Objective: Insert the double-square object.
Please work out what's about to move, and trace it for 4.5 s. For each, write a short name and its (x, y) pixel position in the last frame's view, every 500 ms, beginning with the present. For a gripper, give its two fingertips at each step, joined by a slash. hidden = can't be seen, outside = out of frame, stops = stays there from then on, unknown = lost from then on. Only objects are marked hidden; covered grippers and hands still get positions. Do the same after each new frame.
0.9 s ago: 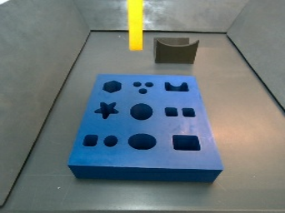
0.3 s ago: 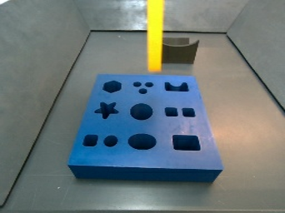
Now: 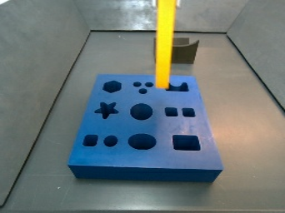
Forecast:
yellow double-square peg: (165, 38) (177, 52) (175, 60) (174, 61) (176, 60) (185, 59) (188, 65) (189, 73) (188, 82) (184, 95)
gripper: (179, 4)/(151, 5) (195, 25)/(167, 23) (190, 42)/(166, 36) (185, 47)/(167, 38) (181, 47)/(171, 37) (186, 46)/(181, 34) (192, 53)/(189, 41) (188, 65)/(185, 52) (191, 73)/(189, 60) (186, 90)/(184, 77)

